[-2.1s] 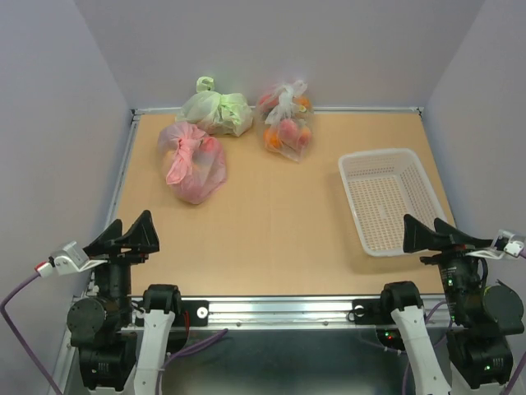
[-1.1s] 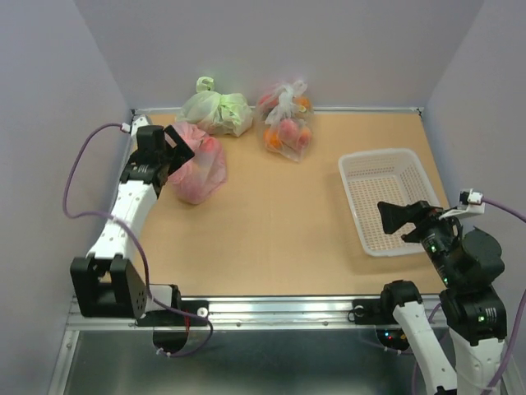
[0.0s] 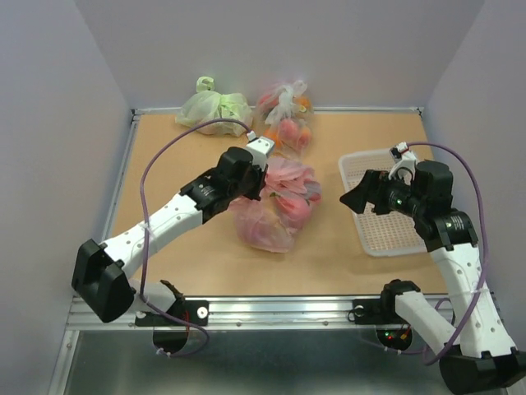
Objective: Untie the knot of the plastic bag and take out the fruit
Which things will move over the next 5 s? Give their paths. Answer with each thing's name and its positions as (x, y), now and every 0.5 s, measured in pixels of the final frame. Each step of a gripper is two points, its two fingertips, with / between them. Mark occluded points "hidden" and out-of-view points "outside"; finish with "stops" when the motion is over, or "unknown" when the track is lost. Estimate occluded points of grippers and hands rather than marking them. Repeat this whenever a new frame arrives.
pink plastic bag: (275, 204) (257, 221) (256, 223) (257, 224) (261, 229) (263, 222) (262, 211) (250, 211) (247, 211) (244, 203) (248, 198)
robot's left gripper: (264, 183)/(264, 183) (243, 191)/(254, 197) (226, 190)/(245, 188) (233, 221)/(250, 214) (245, 215)/(260, 206) (255, 204)/(255, 204) (227, 194)/(227, 194) (209, 187)/(209, 187) (210, 186)/(210, 186) (206, 178)/(206, 178) (207, 167)/(207, 167)
robot's right gripper: (340, 198)/(361, 196) (317, 199)/(335, 192) (272, 186)/(290, 174) (262, 195)/(262, 195) (264, 204)/(264, 204) (276, 201)/(276, 201) (312, 191)/(312, 191) (294, 186)/(318, 181) (236, 204)/(251, 187) (263, 181)/(263, 181) (287, 198)/(288, 197)

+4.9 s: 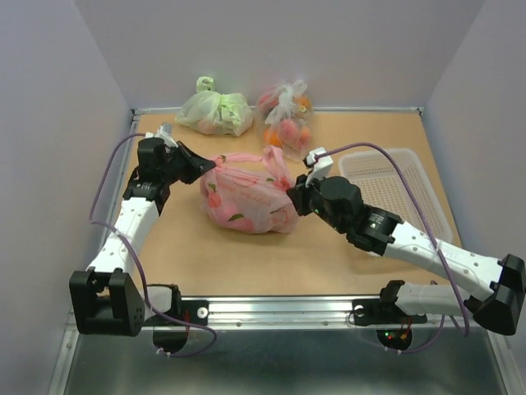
pink plastic bag: (250, 194) (238, 211) (240, 212) (237, 222) (235, 221) (234, 220) (238, 211) (257, 195) (258, 201) stops
yellow bananas: hidden hidden hidden (232, 197) hidden hidden hidden (251, 184) (264, 194) hidden hidden
robot's left gripper: (213, 163)/(213, 163) (200, 206)/(200, 206) (196, 204)/(196, 204) (201, 185)/(207, 182) (191, 187)/(207, 181) (220, 221)/(233, 213) (227, 223)/(228, 222) (194, 186)/(194, 186) (208, 174)/(208, 174) (211, 184)/(211, 184) (193, 168)/(215, 168)
robot's right gripper: (287, 190)/(288, 189) (280, 230)/(296, 218) (235, 196)/(258, 180) (245, 264)/(265, 249) (244, 223)/(266, 211) (239, 221)/(261, 205) (254, 209)/(254, 209) (322, 166)/(322, 166) (280, 175)/(302, 168) (248, 263)/(260, 250) (245, 260)/(262, 241)

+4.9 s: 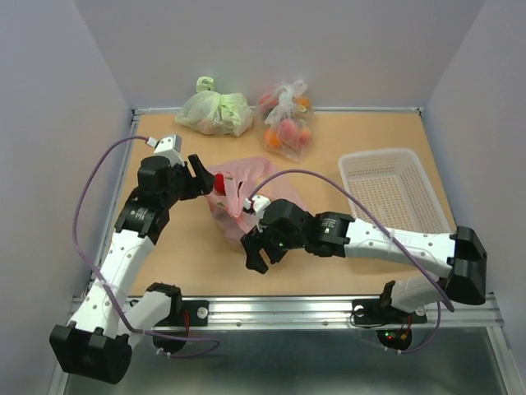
pink plastic bag: (257, 203) (257, 203) (257, 203) (257, 203) (257, 203) (256, 205) (254, 207) (253, 209) (255, 219) stops
dark red grape bunch: hidden hidden hidden hidden hidden hidden (244, 195) (245, 197) (252, 208) (251, 211) (247, 211)
bright red fruit: (222, 184) hidden hidden hidden hidden hidden (238, 182) (240, 182) (245, 183) (242, 184) (239, 188)
robot's left gripper: (195, 180)/(214, 177) (219, 172)/(241, 182) (231, 184)/(255, 194) (235, 194)/(256, 203) (244, 200)/(249, 201) (236, 164)/(236, 164) (243, 153)/(243, 153) (243, 155)/(243, 155) (237, 160)/(237, 160) (233, 161)/(233, 161) (204, 173)/(229, 173)
robot's right gripper: (246, 268)/(261, 250) (258, 231)/(280, 216) (256, 235)/(278, 220) (262, 235)/(284, 221) (265, 241)/(286, 229) (281, 260)/(290, 255) (249, 226)/(268, 210) (248, 217)/(261, 208) (261, 260)/(269, 253) (261, 228)/(281, 218) (259, 236)/(278, 225)

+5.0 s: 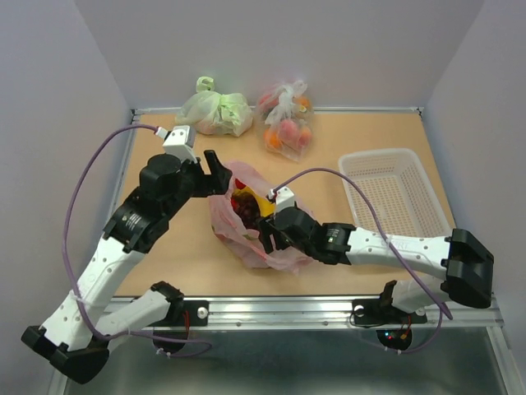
pink plastic bag: (258, 221) (259, 221) (262, 221) (265, 220) (267, 221) (265, 218) (268, 207) stops
tan longan bunch with leaves: (262, 235) (262, 235) (264, 234) (267, 233) (268, 232) (267, 224) (260, 202) (265, 183) (294, 163) (359, 162) (367, 183)
yellow bananas: (259, 206) (258, 205) (260, 205) (264, 206) (268, 209) (267, 205) (264, 193) (269, 197) (265, 195) (265, 196) (268, 199)
bright red fruit: (239, 188) (239, 188) (240, 189) (241, 190) (242, 191) hidden (244, 181) (247, 187) (248, 183) (243, 193) (241, 199)
robot's left gripper: (205, 172)/(230, 171) (213, 215)/(234, 213) (235, 221)/(246, 219) (252, 231)/(252, 231) (256, 233)/(256, 233) (255, 231)/(255, 231) (253, 204)/(253, 204) (242, 221)/(242, 221) (235, 195)/(235, 195) (239, 208)/(239, 208) (240, 217)/(240, 217)
robot's right gripper: (259, 237)/(278, 226) (253, 230)/(272, 219) (261, 230)/(281, 218) (277, 220)/(300, 212) (286, 224)/(297, 221) (280, 217)/(280, 217) (272, 187)/(272, 187) (283, 159)/(283, 159) (322, 127)/(322, 127) (386, 135)/(386, 135) (372, 159)/(389, 166)

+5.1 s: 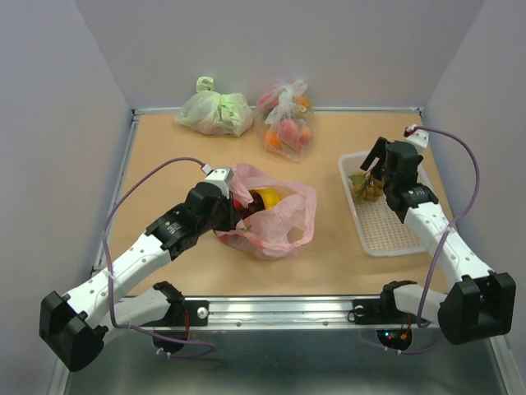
yellow bananas: (268, 200) (268, 200) (268, 200) (272, 214) (271, 215) (273, 216) (276, 214) (278, 209) (283, 195) (327, 157) (395, 141)
dark red grape bunch: (251, 206) (251, 208) (251, 208) (256, 214) (258, 219) (259, 219) (258, 217) (256, 212) (253, 210) stops
bright red fruit: (241, 200) (242, 201) (242, 201) hidden hidden hidden hidden (254, 181) hidden hidden hidden
robot's left gripper: (240, 216)/(240, 216) (242, 218)/(242, 218) (241, 216)/(241, 216) (242, 218)/(242, 218) (245, 223)/(245, 223) (248, 218)/(248, 218) (246, 216)/(246, 216) (238, 190)/(238, 190) (240, 199)/(240, 199) (237, 210)/(237, 210) (239, 210)/(239, 210)
robot's right gripper: (370, 157)/(393, 167) (318, 154)/(342, 153) (260, 204)/(267, 201) (294, 242)/(302, 240) (262, 216)/(281, 212) (264, 207)/(284, 204) (265, 197)/(274, 195) (279, 204)/(288, 200) (292, 197)/(301, 194) (324, 159)/(336, 159) (409, 143)/(420, 148)

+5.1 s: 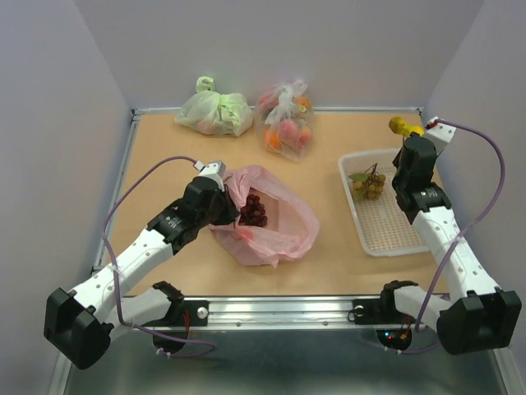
pink plastic bag: (265, 216) (266, 217) (267, 218) (265, 220) (261, 224) (260, 226) (259, 224) (257, 222) stops
yellow bananas: (408, 140) (400, 162) (392, 184) (390, 190) stops
dark red grape bunch: (251, 211) (252, 212) (253, 213) (253, 216) (252, 220) (253, 223) (253, 221) (252, 220) (253, 217) (260, 209) (272, 206)
robot's left gripper: (240, 210)/(240, 210) (244, 218)/(244, 218) (244, 220)/(244, 220) (237, 227)/(237, 227) (232, 228)/(232, 228) (231, 233)/(231, 233) (233, 233)/(233, 233) (234, 231)/(234, 231) (231, 226)/(231, 226) (233, 207)/(233, 207) (235, 208)/(235, 208)
robot's right gripper: (410, 150)/(421, 155) (398, 170)/(417, 180) (382, 146)/(409, 152) (284, 199)/(303, 191) (248, 263)/(260, 255) (244, 238)/(263, 231) (243, 217)/(267, 212) (238, 219)/(257, 213) (251, 213)/(251, 213) (261, 208)/(262, 207) (281, 179)/(281, 178)

